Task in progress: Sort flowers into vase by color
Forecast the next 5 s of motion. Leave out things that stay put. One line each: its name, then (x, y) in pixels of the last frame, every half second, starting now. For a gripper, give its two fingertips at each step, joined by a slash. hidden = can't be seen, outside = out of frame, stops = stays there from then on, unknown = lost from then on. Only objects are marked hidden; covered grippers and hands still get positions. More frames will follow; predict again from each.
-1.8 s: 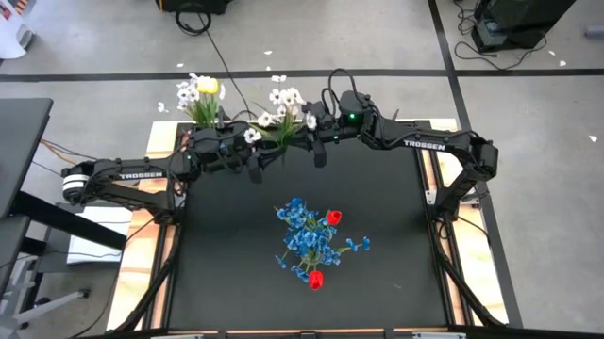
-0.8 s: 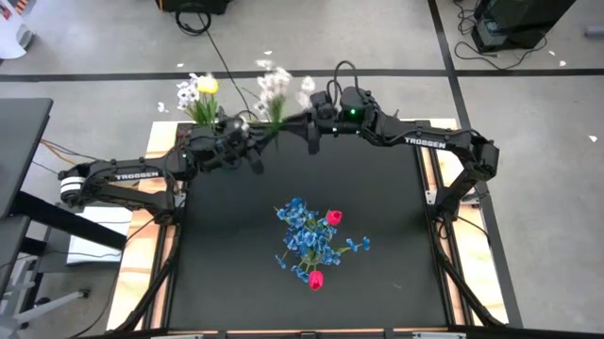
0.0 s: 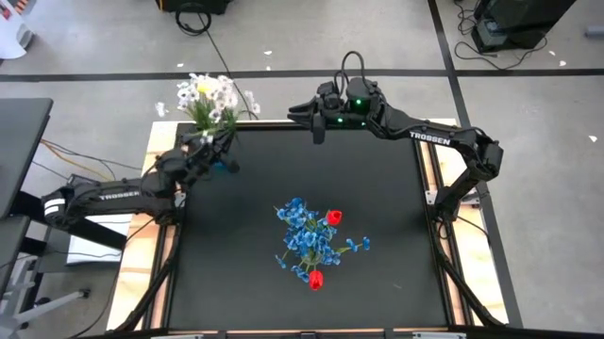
white flower sprig: (222, 106) (195, 109) (188, 107) (186, 104) (190, 105) (198, 106) (210, 109) (215, 111) stops
robot's left gripper: (235, 129)/(235, 130) (210, 127)/(211, 128) (204, 125)/(205, 126) (205, 123)/(206, 123) (212, 126)/(213, 126) (218, 129)/(220, 130) (218, 132)/(227, 135) (219, 130)/(229, 133) (223, 157)/(232, 161) (230, 168)/(236, 170) (235, 169)/(236, 170)
robot's right gripper: (288, 115)/(289, 110) (289, 112)/(291, 107) (289, 112)/(291, 106) (291, 109)/(292, 103) (293, 105)/(295, 99) (293, 104)/(295, 98) (293, 106)/(295, 100) (293, 111)/(294, 105) (296, 109)/(296, 104) (299, 115)/(300, 110) (307, 117)/(307, 116)

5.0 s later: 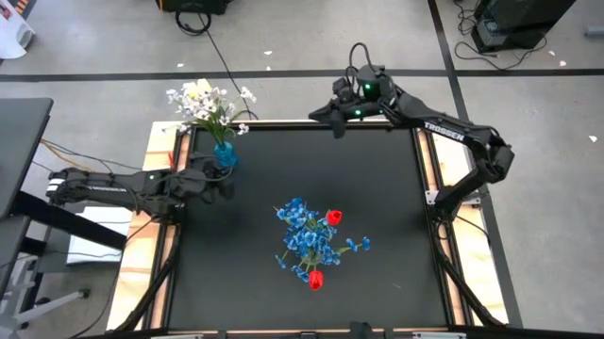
robot's left gripper: (235, 169)/(236, 170) (240, 166)/(240, 166) (252, 166)/(252, 166) (257, 165)/(257, 165) (258, 169)/(258, 169) (258, 170)/(258, 170) (258, 171)/(258, 171) (254, 166)/(254, 167) (255, 168)/(255, 168) (256, 177)/(256, 177) (256, 180)/(256, 181)
robot's right gripper: (307, 117)/(307, 116) (330, 108)/(330, 108) (352, 108)/(352, 108) (367, 109)/(367, 109) (361, 116)/(361, 116) (350, 130)/(350, 129) (344, 132)/(344, 132) (347, 131)/(348, 131) (348, 137)/(348, 137) (367, 149)/(367, 149) (367, 165)/(367, 165)

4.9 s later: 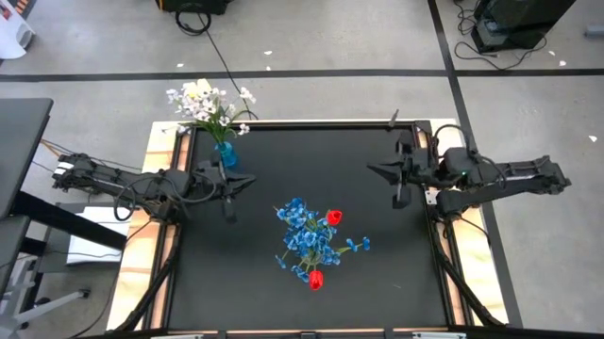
robot's left gripper: (256, 179)/(256, 179) (255, 178)/(256, 179) (256, 182)/(256, 182) (259, 188)/(259, 188) (262, 189)/(262, 189) (267, 192)/(268, 192) (259, 191)/(259, 191) (264, 184)/(264, 184) (254, 195)/(254, 195) (261, 194)/(261, 194) (256, 197)/(256, 197)
robot's right gripper: (368, 165)/(368, 164) (367, 166)/(367, 165) (369, 164)/(369, 163) (386, 164)/(386, 164) (400, 168)/(400, 168) (394, 181)/(394, 181) (393, 188)/(393, 188) stops

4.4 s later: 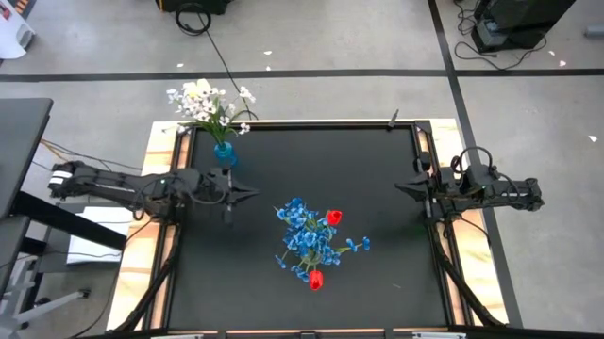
robot's left gripper: (258, 194)/(258, 194) (259, 194)/(259, 195) (253, 198)/(253, 198) (253, 193)/(253, 193) (253, 190)/(253, 190) (253, 189)/(253, 189) (253, 186)/(253, 186) (249, 188)/(249, 188) (238, 191)/(238, 191) (233, 192)/(233, 192) (233, 195)/(233, 195)
robot's right gripper: (395, 185)/(395, 185) (395, 187)/(395, 186) (396, 186)/(396, 186) (392, 184)/(392, 183) (404, 178)/(404, 178) (391, 189)/(391, 188) (382, 192)/(382, 192) (381, 190)/(381, 190) stops

